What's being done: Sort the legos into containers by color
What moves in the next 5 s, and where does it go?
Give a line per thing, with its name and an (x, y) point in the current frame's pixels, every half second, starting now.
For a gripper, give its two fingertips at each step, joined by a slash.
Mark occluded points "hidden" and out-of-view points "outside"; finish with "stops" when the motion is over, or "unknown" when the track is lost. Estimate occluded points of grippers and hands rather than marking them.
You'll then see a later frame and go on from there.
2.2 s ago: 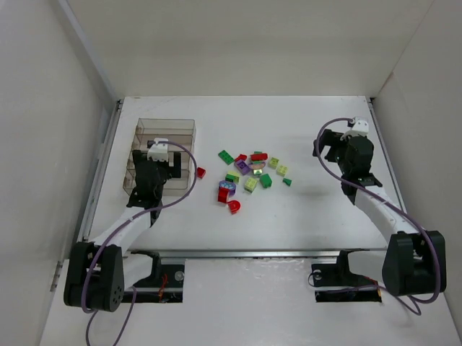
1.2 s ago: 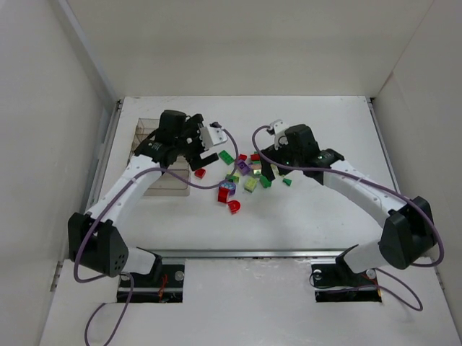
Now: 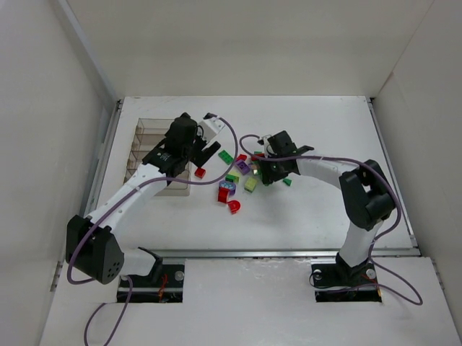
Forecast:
green lego brick: (266, 182) (265, 166) (250, 153) (250, 163) (249, 162) (247, 162) hidden hidden hidden (164, 187) (164, 187)
small green lego brick: hidden hidden (255, 152) (253, 161) (252, 160) hidden (261, 176) (258, 165) (254, 158) (253, 150) (252, 136)
robot's left gripper: (181, 131)/(202, 151) (198, 132)/(214, 153) (236, 121)/(236, 146) (250, 150)/(242, 164) (252, 156)/(246, 165) (251, 157)/(246, 163) (239, 151)/(236, 158) (171, 147)/(175, 155) (161, 173)/(167, 178) (158, 135)/(175, 158) (226, 115)/(234, 144)
robot's right gripper: (264, 182)/(271, 179) (265, 169)/(272, 165) (252, 162)/(254, 158) (253, 167)/(255, 163) (251, 165)/(253, 161) (248, 166)/(251, 162) (252, 174)/(256, 170) (257, 166)/(262, 163) (253, 155)/(258, 152) (253, 153)/(258, 150) (249, 126)/(255, 124)

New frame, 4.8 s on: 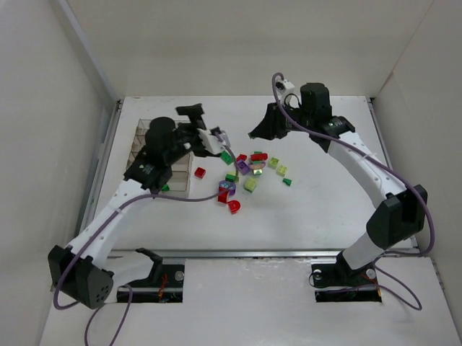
small green lego brick: (252, 136) hidden hidden hidden hidden hidden (179, 190) stops
robot's left gripper: (201, 104)/(213, 133) (235, 117)/(244, 142) (244, 129)/(246, 135) (243, 131)/(245, 138) (185, 165)/(189, 170) (167, 181)/(170, 187) (165, 169)/(174, 184) (166, 139)/(182, 160) (179, 122)/(200, 139) (179, 123)/(199, 140) (182, 125)/(200, 143)
robot's right gripper: (251, 133)/(257, 131) (242, 131)/(247, 129) (241, 131)/(246, 129) (238, 134)/(251, 130) (255, 132)/(273, 131) (257, 139)/(276, 138) (260, 147)/(278, 144) (276, 148)/(298, 146) (286, 175)/(300, 173) (281, 183)/(293, 180) (289, 181)/(290, 181)

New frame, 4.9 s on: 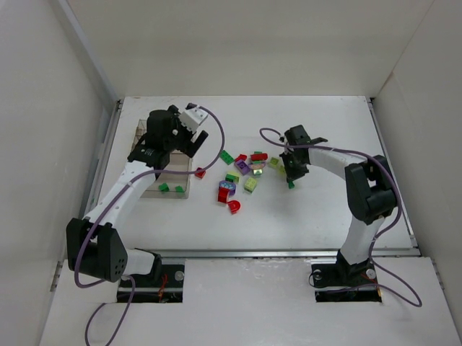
small green lego brick: (291, 185) (279, 137) (266, 112) (261, 107) (261, 107) hidden hidden hidden (147, 190) hidden hidden
robot's left gripper: (180, 124)/(199, 141) (212, 129)/(224, 150) (245, 94)/(259, 109) (256, 101)/(266, 109) (258, 106)/(261, 108) (211, 131)/(214, 133) (155, 174)/(157, 177) (150, 168)/(158, 185) (172, 136)/(183, 156) (204, 138)/(217, 155) (202, 136)/(217, 152)
robot's right gripper: (289, 181)/(290, 181) (281, 150)/(282, 150) (262, 98)/(263, 99) (263, 97)/(264, 98) (261, 100)/(262, 100) (249, 108)/(268, 115) (254, 118)/(273, 124) (254, 121)/(273, 125) (286, 134)/(307, 140) (296, 155)/(317, 164) (279, 167)/(297, 171)

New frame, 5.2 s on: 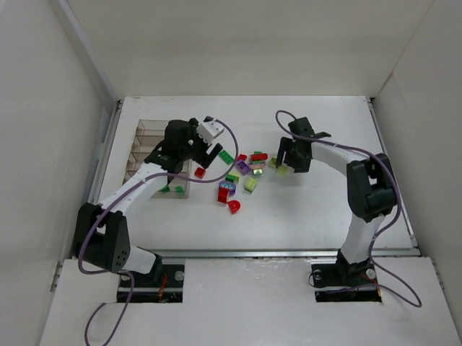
lime lego brick: (282, 170) (282, 170) (282, 170) (277, 156) (268, 136) hidden hidden hidden hidden (171, 168) (169, 169)
robot's left gripper: (200, 137)/(216, 153) (197, 139)/(213, 156) (195, 140)/(211, 156) (200, 142)/(213, 159) (230, 121)/(238, 147) (244, 128)/(247, 144) (243, 129)/(246, 141) (222, 133)/(227, 140) (174, 138)/(181, 141) (166, 152)/(173, 155) (162, 153)/(178, 158)
robot's right gripper: (278, 167)/(295, 171) (276, 166)/(288, 169) (278, 173)/(291, 175) (281, 167)/(290, 168) (247, 134)/(253, 132) (234, 139)/(239, 137) (234, 139)/(241, 136) (243, 133)/(260, 133) (248, 132)/(266, 133) (252, 137)/(272, 137) (259, 135)/(279, 136)

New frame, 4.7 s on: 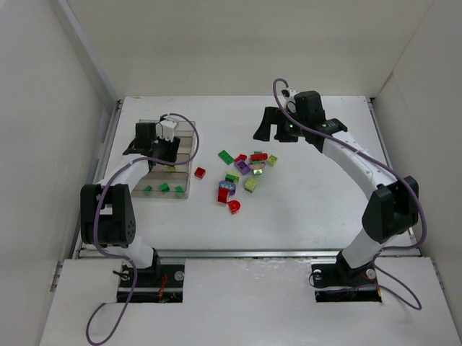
lime lego brick: (272, 160) (272, 160) (272, 160) (272, 160) (271, 158) (269, 155) (263, 150) (257, 144) (251, 140) hidden hidden
robot's left gripper: (164, 154)/(176, 158) (162, 133)/(178, 138) (176, 126)/(192, 133) (175, 128)/(191, 136) (175, 130)/(191, 137) (176, 129)/(192, 136) (194, 129)/(208, 143) (235, 135)/(238, 162) (249, 136)/(250, 155) (248, 139)/(249, 149) (243, 141)/(244, 149)
robot's right gripper: (255, 136)/(274, 137) (275, 130)/(295, 136) (279, 156)/(293, 163) (274, 159)/(282, 163) (274, 158)/(277, 159) (276, 159)/(276, 159) (281, 153)/(281, 153) (263, 140)/(263, 140) (252, 141)/(252, 141) (247, 145)/(247, 145) (239, 145)/(259, 144)

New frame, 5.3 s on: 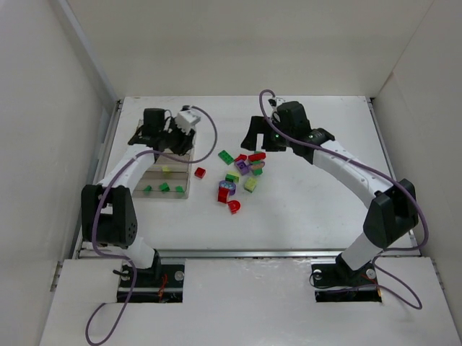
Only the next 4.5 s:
red, green and purple lego stack: (256, 163) (256, 163) (256, 163) (256, 163) (256, 163) (256, 163) (257, 164) (258, 158) (254, 147) (252, 148)
robot's left gripper: (188, 141)/(193, 146) (164, 153)/(172, 158) (160, 140)/(176, 149) (168, 138)/(184, 146) (171, 139)/(187, 147) (171, 138)/(187, 146) (171, 138)/(187, 146) (184, 139)/(198, 149) (226, 134)/(237, 148) (235, 135)/(250, 144)
robot's right gripper: (242, 145)/(263, 145) (244, 145)/(265, 146) (249, 144)/(270, 146) (255, 146)/(275, 153) (252, 150)/(270, 159) (251, 153)/(266, 162) (255, 156)/(260, 159) (253, 151)/(258, 154) (246, 132)/(251, 134) (246, 133)/(251, 135)

